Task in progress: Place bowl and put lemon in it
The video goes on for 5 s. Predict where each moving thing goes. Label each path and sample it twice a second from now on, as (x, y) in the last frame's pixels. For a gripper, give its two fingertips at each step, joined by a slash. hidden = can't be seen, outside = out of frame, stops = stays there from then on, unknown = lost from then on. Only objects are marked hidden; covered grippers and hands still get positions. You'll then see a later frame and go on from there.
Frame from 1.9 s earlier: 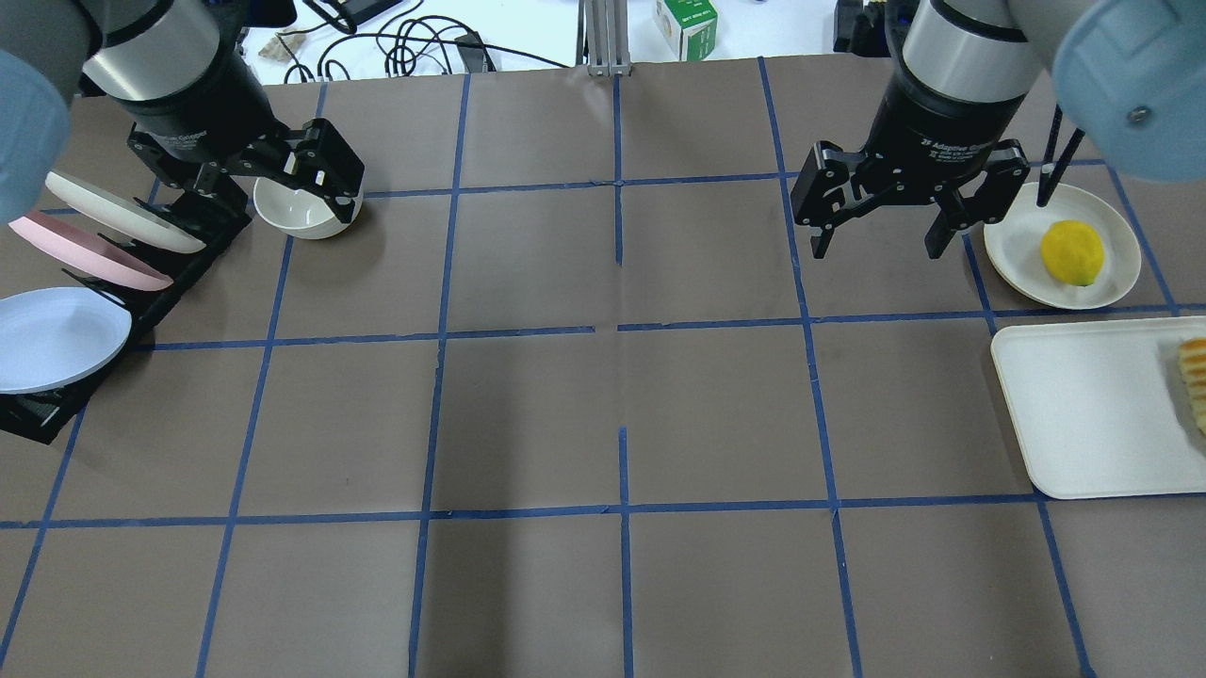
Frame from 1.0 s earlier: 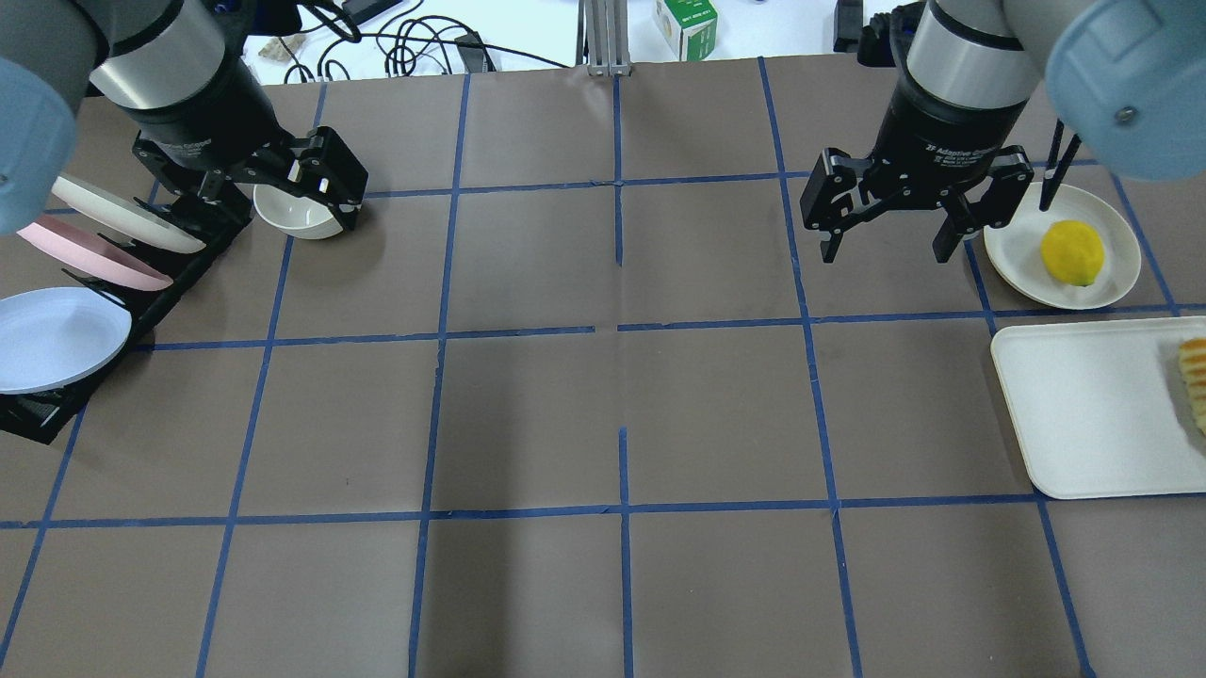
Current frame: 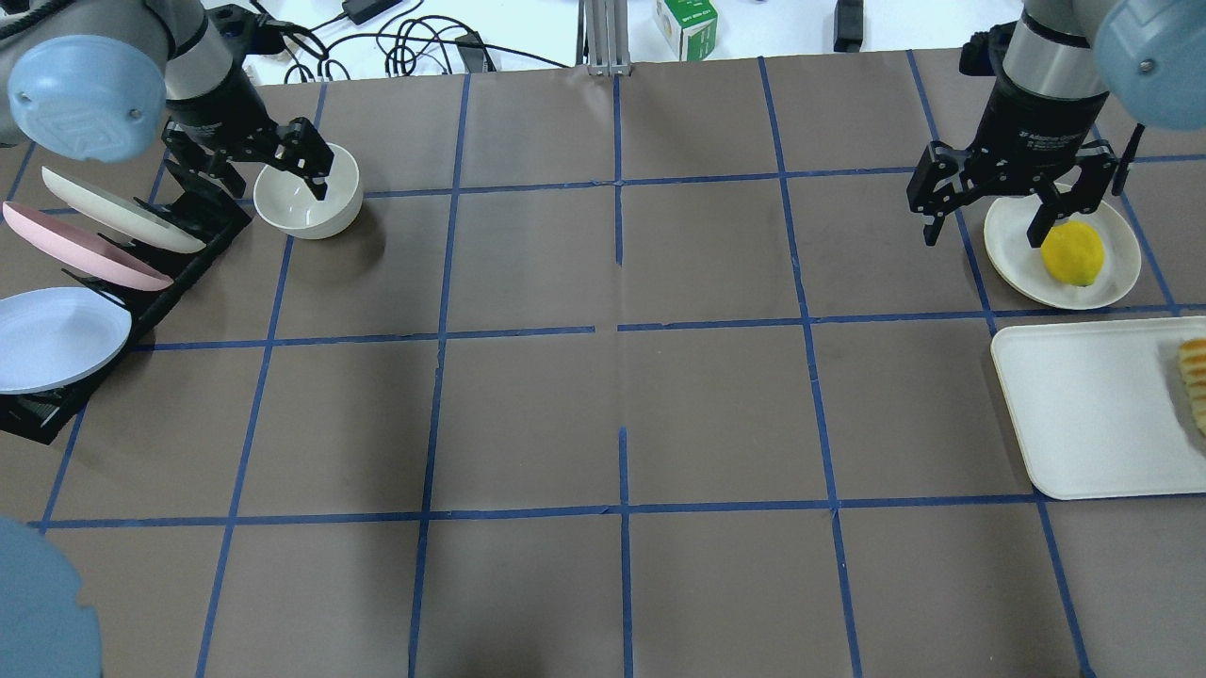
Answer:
white bowl: (309, 190) (309, 190) (309, 190) (309, 190) (309, 190) (309, 190) (313, 189) (320, 185) (338, 172) (428, 186) (573, 227)
yellow lemon: (1072, 252) (1072, 252) (1072, 252) (1072, 252) (1072, 252) (1076, 255) (1094, 250) (1069, 232) (1029, 221) (989, 219) (947, 221)
robot's left gripper: (248, 193)/(322, 194) (243, 179)/(305, 187) (238, 188)/(296, 195) (240, 189)/(296, 194) (241, 190)/(298, 191) (249, 199)/(304, 199) (267, 207)/(301, 206) (282, 195)/(282, 195) (286, 188)/(286, 188) (401, 175)/(401, 175) (578, 217)/(578, 217)
robot's right gripper: (931, 242)/(1027, 243) (986, 226)/(1071, 220) (1026, 219)/(1099, 205) (1034, 238)/(1100, 223) (1032, 251)/(1097, 236) (1040, 257)/(1089, 247) (1064, 255)/(1109, 246) (1041, 231)/(1092, 223) (992, 219)/(1046, 213) (950, 214)/(1006, 211) (908, 213)/(964, 211)

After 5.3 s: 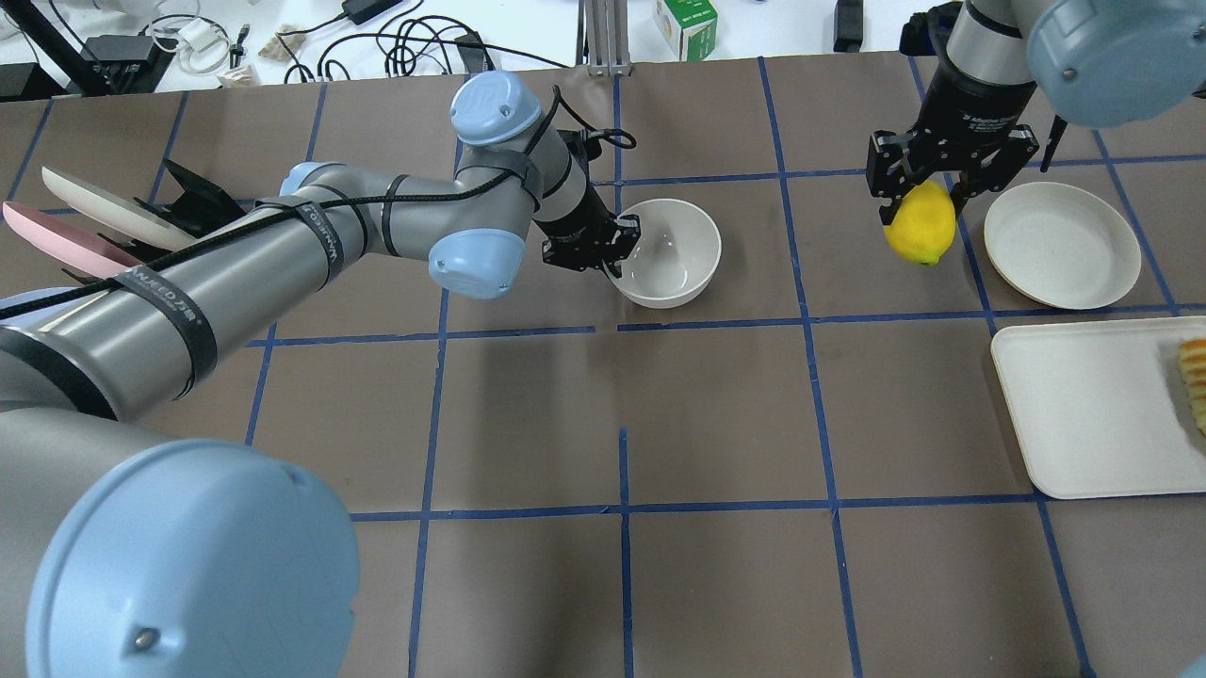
white bowl: (665, 252) (651, 276) (617, 288) stops
yellow lemon: (920, 222) (879, 224) (817, 222) (784, 221) (714, 229) (644, 238) (620, 258) (606, 280) (606, 290) (608, 299) (609, 303)
robot's left gripper: (614, 268)/(614, 268) (597, 303)/(597, 303) (564, 301)/(564, 301) (530, 296)/(571, 284) (445, 236)/(517, 220) (359, 212)/(445, 219) (323, 213)/(415, 224) (295, 203)/(391, 216) (266, 203)/(363, 206) (258, 215)/(354, 216) (259, 214)/(355, 215)
robot's right gripper: (885, 221)/(942, 219) (827, 223)/(883, 225) (782, 216)/(838, 219) (748, 222)/(803, 224) (694, 222)/(747, 225) (616, 234)/(663, 237) (582, 258)/(628, 262) (583, 276)/(627, 281) (589, 299)/(634, 303) (580, 288)/(646, 293) (621, 229)/(695, 236)

